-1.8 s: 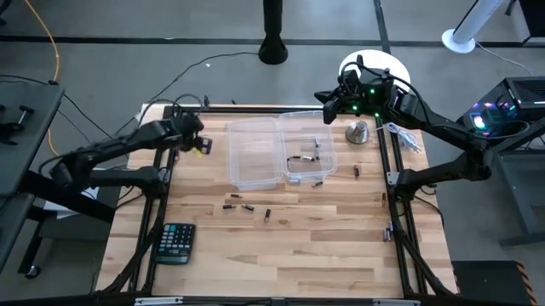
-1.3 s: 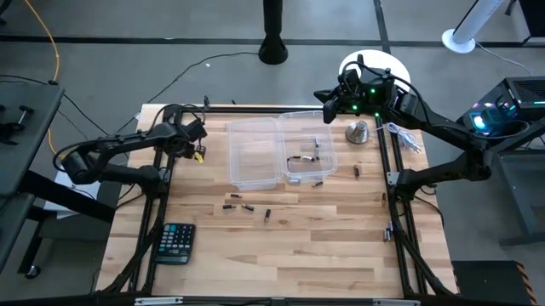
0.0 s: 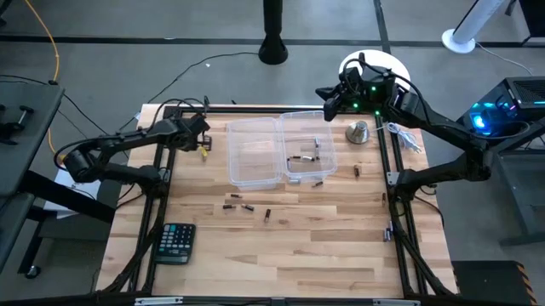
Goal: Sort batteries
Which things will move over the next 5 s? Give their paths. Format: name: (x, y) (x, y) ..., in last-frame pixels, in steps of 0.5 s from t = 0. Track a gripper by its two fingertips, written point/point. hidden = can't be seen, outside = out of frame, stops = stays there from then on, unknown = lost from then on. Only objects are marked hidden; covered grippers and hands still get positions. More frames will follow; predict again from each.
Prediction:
clear plastic bin: (255, 153) (258, 153) (272, 153) (275, 154) (277, 154) (273, 155) (254, 158) (237, 158) (232, 159) stops
clear plastic bin: (307, 146) (310, 145) (325, 145) stops
black battery: hidden hidden (252, 150) (257, 152) (261, 152) (261, 152) hidden (241, 153) stops
silver and black battery: (295, 157) (296, 156) (310, 157) stops
silver and black battery: (308, 158) (310, 158) (324, 159) (327, 156) stops
silver and black battery: (316, 143) (318, 143) (333, 143) (335, 143) (336, 143) (336, 143) hidden (336, 143) stops
robot's left gripper: (192, 145)/(192, 145) (228, 147)/(228, 147) (247, 146)/(247, 146) (250, 149)/(250, 149) (230, 125)/(230, 125) (208, 122)/(208, 122) (200, 122)/(200, 122) (196, 133)/(196, 133) (182, 147)/(182, 147) (187, 162)/(187, 162) (189, 174)/(189, 174)
robot's right gripper: (315, 91)/(315, 91) (315, 91)/(315, 91) (315, 92)/(315, 92) (316, 94)/(316, 94) (294, 126)/(294, 126) (263, 142)/(263, 142) (225, 159)/(225, 159) (250, 140)/(250, 140) (269, 125)/(269, 125) (260, 154)/(260, 154) (257, 157)/(257, 157)

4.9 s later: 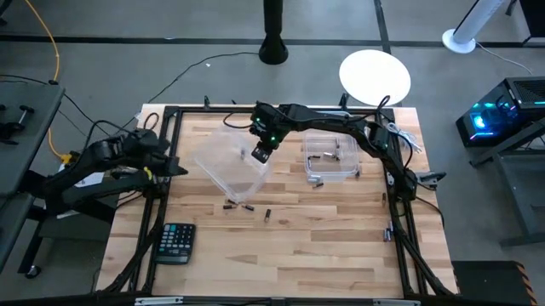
clear plastic bin: (232, 164) (223, 157) (215, 150) (208, 145) (205, 145) stops
black battery: (228, 207) (227, 212) stops
black battery: (248, 207) (249, 215) (250, 222) (251, 224) (251, 220) (249, 215) (248, 209) stops
robot's left gripper: (187, 173)/(187, 173) (201, 160)/(201, 160) (186, 128)/(186, 128) (179, 132)/(179, 132) (180, 128)/(180, 128) (183, 125)/(183, 125) stops
robot's right gripper: (258, 156)/(258, 156) (249, 160)/(249, 160) (234, 149)/(234, 149) (235, 146)/(235, 146) (245, 142)/(245, 142) (237, 152)/(237, 152) (242, 152)/(242, 152) (252, 149)/(252, 149) (260, 161)/(259, 154) (265, 163)/(262, 155) (267, 162)/(267, 161)

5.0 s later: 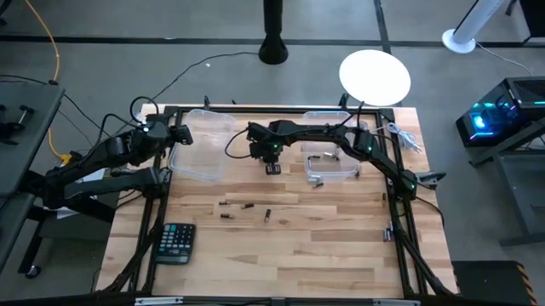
clear plastic bin: (203, 144) (203, 144) (203, 144) (205, 145) (222, 149) (232, 153) stops
black battery: hidden hidden hidden (217, 158) (232, 167) (242, 170) stops
robot's left gripper: (185, 126)/(185, 126) (165, 122)/(165, 122) (168, 130)/(168, 130) (176, 132)/(176, 132) (201, 135)/(201, 135) (200, 125)/(200, 125) (193, 112)/(193, 112) (197, 114)/(197, 114) (197, 106)/(197, 106) stops
robot's right gripper: (267, 162)/(267, 161) (238, 126)/(238, 125) (219, 136)/(220, 134) (222, 126)/(228, 118) (251, 89)/(256, 80) (271, 156)/(271, 147) (267, 210)/(276, 207) (265, 217)/(276, 215) (264, 216)/(275, 214) (271, 214)/(273, 211) (262, 210)/(266, 199)

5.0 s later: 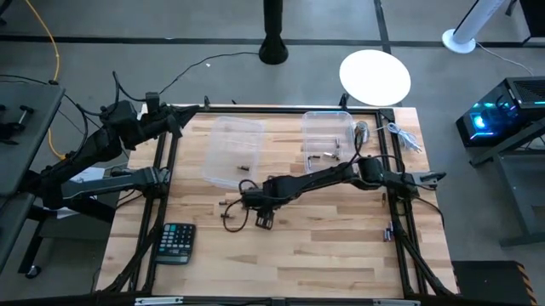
clear plastic bin: (233, 153) (231, 151) (226, 148) (220, 147) (218, 146) (218, 147) (218, 147) (224, 149) (232, 152) stops
black battery: (243, 167) (240, 166) (235, 165) (228, 166) (225, 169) (224, 172) (225, 176) (227, 179) hidden hidden hidden
robot's left gripper: (199, 107)/(199, 107) (199, 107)/(199, 107) (199, 106)/(199, 106) (199, 106)/(199, 106) (199, 109)/(199, 109) (182, 120)/(182, 120) (178, 141)/(178, 141) (193, 161)/(193, 161) (196, 152)/(196, 152) (177, 131)/(177, 131) (173, 130)/(173, 130)
robot's right gripper: (262, 210)/(266, 199) (266, 187)/(267, 176) (256, 186)/(260, 177) (247, 186)/(255, 180) (271, 176)/(272, 175) (230, 143)/(232, 141) (230, 142)/(237, 136) (269, 141)/(277, 132) (263, 202)/(265, 190) (248, 220)/(248, 210) (246, 208)/(247, 198)

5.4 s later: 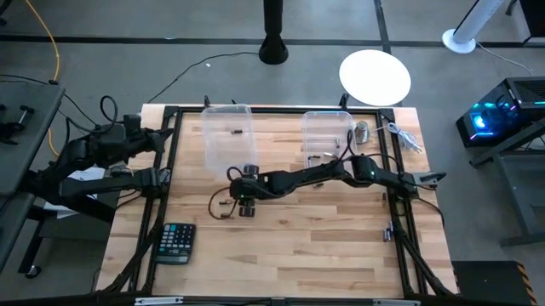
clear plastic bin: (229, 140) (227, 133) (226, 129) (225, 126) stops
black battery: (237, 132) (232, 123) (230, 121) stops
robot's left gripper: (173, 130)/(173, 130) (173, 129)/(173, 129) (174, 130)/(174, 130) (174, 131)/(174, 131) (174, 131)/(174, 131) (175, 131)/(175, 131) (175, 131)/(175, 131) (174, 131)/(174, 131) (173, 130)/(173, 130) (211, 166)/(211, 166) (225, 197)/(226, 198)
robot's right gripper: (237, 194)/(238, 184) (232, 185)/(235, 176) (225, 165)/(232, 159) (230, 171)/(237, 166) (224, 175)/(230, 167) (222, 174)/(228, 166) (229, 177)/(231, 175) (223, 155)/(224, 154) (232, 124)/(239, 119) (240, 144)/(247, 131) (262, 153)/(270, 139)

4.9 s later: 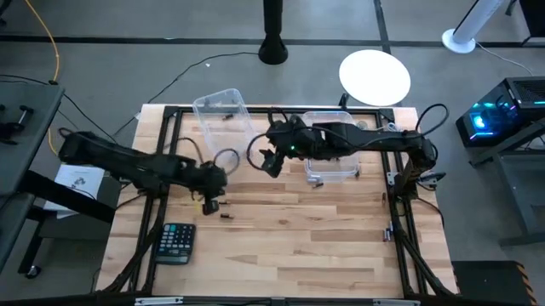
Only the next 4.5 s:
black battery: (224, 202) hidden hidden hidden (224, 138) (222, 133) (219, 126) (218, 122) hidden hidden
robot's left gripper: (223, 193)/(223, 194) (225, 196)/(225, 204) (224, 201)/(224, 202) (225, 144)/(226, 145) (224, 138)/(230, 146) (221, 204)/(220, 215) (225, 213)/(225, 223) (235, 182)/(235, 184) (219, 132)/(223, 135) (229, 125)/(234, 133)
robot's right gripper: (260, 150)/(269, 136) (265, 159)/(274, 146) (266, 159)/(275, 145) (266, 157)/(275, 144) (266, 162)/(276, 149) (277, 171)/(286, 157) (277, 170)/(287, 156) (293, 167)/(304, 154) (307, 160)/(321, 150) (316, 167)/(331, 164)

